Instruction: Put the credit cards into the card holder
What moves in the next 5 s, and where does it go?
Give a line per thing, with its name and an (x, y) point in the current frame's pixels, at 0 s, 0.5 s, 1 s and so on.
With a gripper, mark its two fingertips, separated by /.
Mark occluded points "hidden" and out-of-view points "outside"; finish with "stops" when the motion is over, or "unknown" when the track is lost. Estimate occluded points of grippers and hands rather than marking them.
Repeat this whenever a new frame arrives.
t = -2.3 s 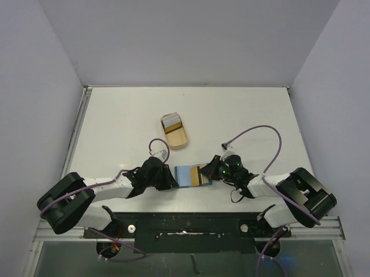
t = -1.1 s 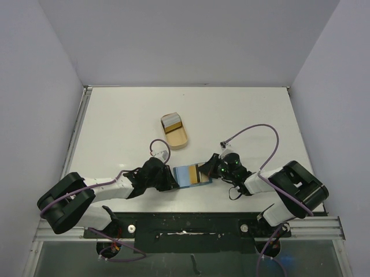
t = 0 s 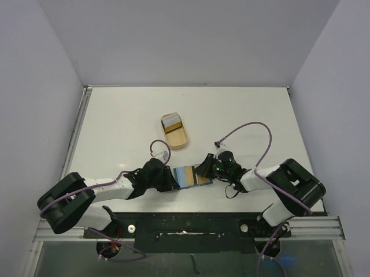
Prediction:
blue card holder: (193, 176) (194, 177) (193, 177) (196, 180) (197, 180) (196, 181) (191, 183) stops
gold credit card: (192, 175) (191, 177) (188, 177) (192, 180) (192, 181) (190, 181) (184, 181) stops
robot's left gripper: (179, 187)/(179, 187) (179, 186)/(179, 186) (176, 187)/(177, 187) (173, 183)/(174, 183) (180, 181)/(181, 181) (180, 183)/(180, 183) (174, 177)/(175, 177) (175, 178)/(177, 178) (176, 179)/(179, 178) (177, 180)/(180, 179) (180, 180)/(183, 179)
robot's right gripper: (194, 171)/(195, 171) (189, 173)/(194, 173) (188, 174)/(191, 174) (191, 177)/(197, 177) (190, 176)/(197, 175) (190, 180)/(194, 179) (188, 181)/(190, 181) stops

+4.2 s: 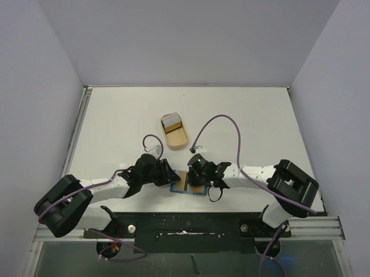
gold credit card: (183, 181) (184, 180) (185, 179) (193, 181) (197, 182) stops
robot's left gripper: (176, 179)/(180, 178) (178, 180)/(181, 179) (181, 180)/(184, 179) (191, 179)/(194, 178) (193, 171)/(196, 171) (167, 132)/(175, 133) (164, 121)/(172, 125) (165, 119)/(172, 124) (164, 121)/(171, 126) (165, 121)/(169, 124) (167, 122)/(169, 123)
robot's right gripper: (189, 182)/(189, 182) (188, 181)/(188, 181) (188, 180)/(191, 179) (197, 169)/(204, 169) (201, 167)/(211, 168) (200, 168)/(212, 169) (200, 168)/(212, 169) (197, 166)/(210, 167) stops

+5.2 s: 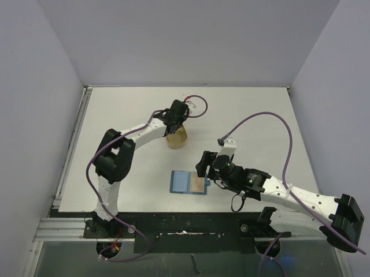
gold credit card: hidden hidden hidden (179, 141) (183, 164) (184, 175) (184, 180) (186, 183) stops
robot's left gripper: (168, 123)/(168, 123) (172, 126)/(172, 126) (174, 123)/(174, 123) (176, 143)/(176, 143) (179, 169)/(179, 169) (180, 177)/(180, 177) (182, 183)/(182, 183) (182, 186)/(182, 186) (181, 184)/(181, 184) (181, 185)/(181, 185) (184, 186)/(184, 186)
robot's right gripper: (197, 166)/(211, 167) (198, 166)/(211, 167) (198, 167)/(211, 168) (199, 171)/(208, 172) (200, 176)/(206, 176) (202, 180)/(206, 180) stops

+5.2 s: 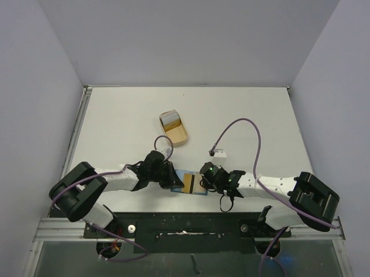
gold credit card: (188, 184) (189, 182) (191, 182) (193, 183) (195, 184) (196, 183) (198, 182) stops
robot's left gripper: (184, 186)/(184, 186) (184, 184)/(184, 184) (187, 185)/(187, 185) (190, 186)/(191, 186) (190, 186)/(192, 185) (192, 186)/(193, 186) (194, 186)/(196, 185) (193, 179)/(197, 179) (195, 180)/(199, 180) (197, 180)/(201, 180) (195, 172)/(199, 172)
robot's right gripper: (204, 180)/(206, 180) (204, 180)/(206, 180) (204, 181)/(207, 181) (204, 181)/(209, 182) (206, 182)/(210, 183) (208, 185)/(211, 185) (207, 184)/(210, 184) (211, 184)/(214, 184) (212, 184)/(215, 184) (209, 181)/(212, 181) (208, 181)/(212, 181)

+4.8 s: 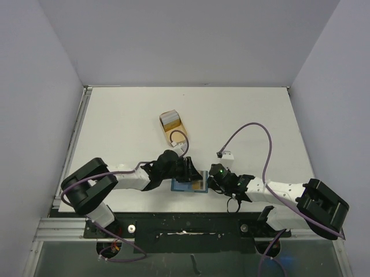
robot's left gripper: (198, 178)/(202, 178) (184, 163)/(191, 164) (161, 127)/(169, 130) (164, 117)/(171, 122) (165, 120)/(171, 125) (163, 119)/(169, 125) (165, 120)/(169, 123) (168, 118)/(170, 121) (170, 119)/(170, 119) (174, 122)/(174, 122) (180, 121)/(180, 121)
robot's right gripper: (208, 181)/(211, 181) (207, 179)/(216, 180) (204, 172)/(216, 173) (205, 172)/(217, 172) (205, 171)/(217, 171) (205, 172)/(217, 172) (205, 171)/(216, 171) (205, 171)/(217, 171) (205, 170)/(217, 170) (206, 170)/(217, 171) (203, 167)/(214, 167)

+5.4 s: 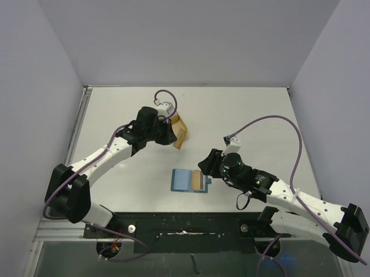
gold credit card: (180, 138) (184, 151) (186, 156) (187, 155) (189, 159) (192, 167) (195, 175) (195, 178) stops
robot's left gripper: (177, 138)/(177, 138) (179, 152)/(179, 152) (181, 156)/(181, 156) (181, 157)/(181, 157) (177, 161)/(180, 159) (171, 171)/(176, 170) (172, 181)/(176, 180) stops
robot's right gripper: (199, 164)/(206, 165) (194, 153)/(200, 155) (189, 149)/(195, 151) (192, 151)/(192, 151) (193, 153)/(193, 153) (195, 161)/(195, 161) (198, 170)/(198, 170) (198, 173)/(198, 173) (197, 173)/(197, 173) stops

